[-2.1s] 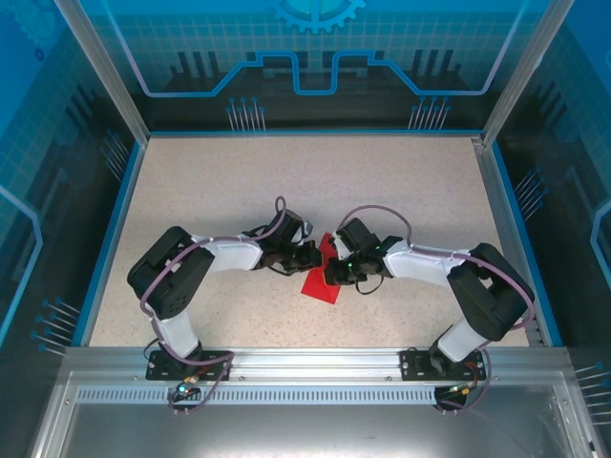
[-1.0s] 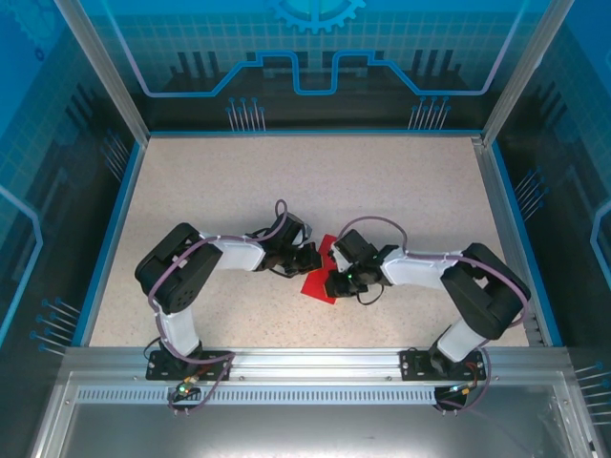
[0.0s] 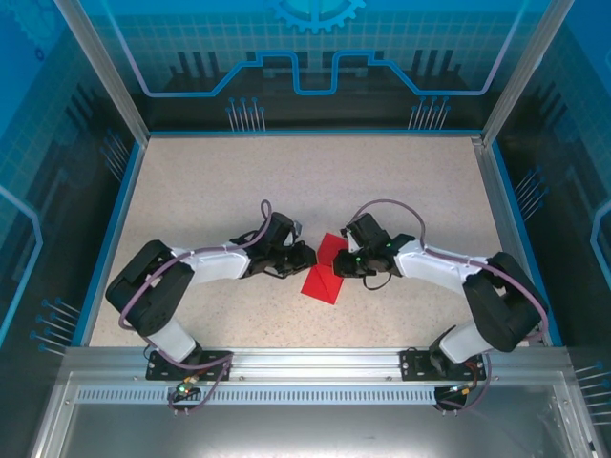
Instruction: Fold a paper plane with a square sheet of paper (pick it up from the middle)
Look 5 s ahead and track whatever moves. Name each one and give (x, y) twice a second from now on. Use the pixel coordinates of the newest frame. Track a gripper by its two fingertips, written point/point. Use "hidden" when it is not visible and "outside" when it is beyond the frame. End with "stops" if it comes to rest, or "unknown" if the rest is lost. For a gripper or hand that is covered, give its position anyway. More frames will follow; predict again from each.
red folded paper: (327, 268) (327, 268) (327, 268) (328, 268) (329, 267) (329, 266) (315, 245) (284, 218) (271, 230) (296, 238) (299, 242)
robot's left gripper: (312, 264)/(316, 262) (313, 275)/(319, 271) (316, 273)/(323, 270) (316, 273)/(323, 270) (323, 269)/(330, 265) (328, 269)/(332, 267) (323, 257)/(325, 257) (278, 217)/(280, 217) (278, 237)/(280, 238) (301, 248)/(311, 253) (305, 223)/(326, 223)
robot's right gripper: (336, 269)/(339, 269) (340, 272)/(344, 272) (339, 272)/(343, 272) (339, 263)/(347, 264) (340, 268)/(350, 269) (348, 265)/(358, 268) (363, 252)/(383, 258) (376, 254)/(400, 261) (380, 254)/(404, 263) (388, 260)/(412, 271) (365, 256)/(390, 263)

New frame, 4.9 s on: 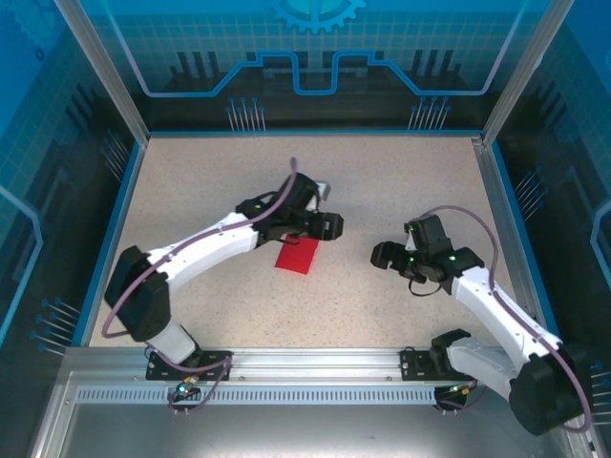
red folded paper: (299, 242) (299, 242) (300, 247) (330, 270) (330, 268) (330, 268) (330, 268) (317, 267) stops
robot's left gripper: (318, 224)/(338, 227) (250, 251)/(277, 240) (237, 254)/(264, 239) (253, 248)/(278, 235) (302, 248)/(318, 243) (334, 247)/(347, 243) (325, 251)/(338, 248) (308, 251)/(321, 246) (306, 251)/(319, 246) stops
robot's right gripper: (376, 257)/(400, 267) (296, 238)/(316, 240) (281, 244)/(300, 245) (312, 271)/(330, 267) (342, 269)/(363, 274) (358, 273)/(381, 282) (341, 276)/(364, 286) (327, 286)/(344, 296) (322, 286)/(333, 293) (322, 286)/(329, 291) (329, 288)/(329, 288)

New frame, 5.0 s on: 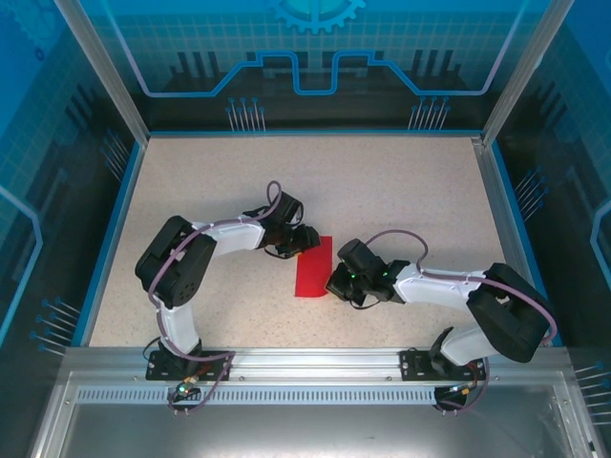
robot's right gripper: (329, 288)/(329, 288) (344, 289)/(344, 289) (337, 282)/(337, 282) (338, 282)/(338, 282) (325, 272)/(325, 272) (314, 269)/(314, 269) stops

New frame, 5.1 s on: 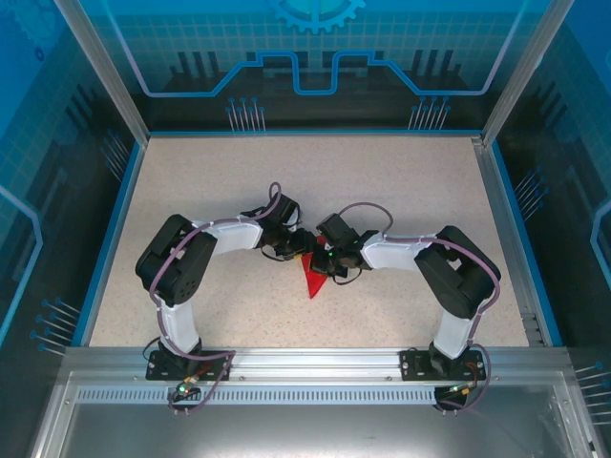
robot's left gripper: (304, 254)/(315, 251) (305, 254)/(315, 251) (305, 254)/(315, 251) (300, 252)/(311, 248) (278, 250)/(288, 244) (281, 251)/(291, 245) (287, 256)/(296, 251) (291, 261)/(300, 257) (298, 264)/(303, 261) (308, 272)/(309, 272) (307, 274)/(307, 274)

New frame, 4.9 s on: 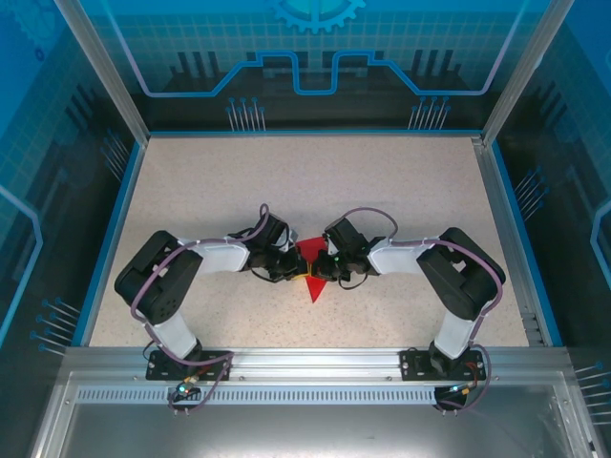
robot's left gripper: (307, 274)/(307, 273) (305, 275)/(306, 274) (305, 275)/(306, 275) (305, 275)/(306, 275) (305, 275)/(306, 275) (305, 275)/(306, 275) (303, 275)/(303, 275) (303, 274)/(305, 273) (298, 282)/(307, 279) (306, 290)/(313, 287) (310, 291)/(315, 289)
robot's right gripper: (313, 274)/(313, 274) (313, 274)/(313, 274) (313, 274)/(313, 274) (310, 277)/(310, 277) (313, 297)/(313, 297) (316, 293)/(316, 293) (316, 274)/(316, 274) (323, 275)/(323, 275) stops

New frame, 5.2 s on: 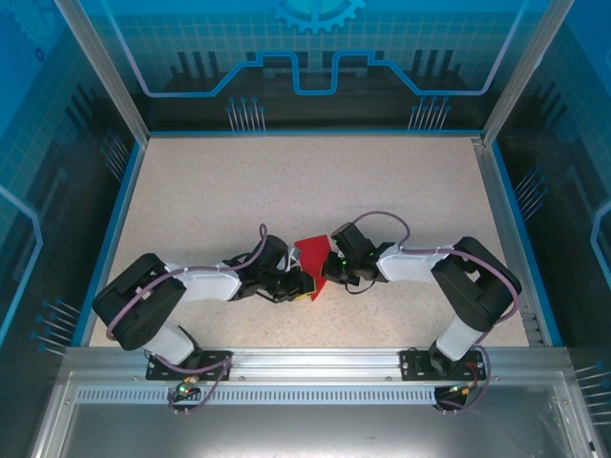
robot's left gripper: (311, 292)/(315, 290) (318, 292)/(322, 290) (315, 294)/(319, 292) (313, 295)/(317, 293) (316, 295)/(321, 293) (317, 297)/(322, 295) (317, 299)/(320, 298) (314, 305)/(316, 305) (315, 295)/(318, 294) stops

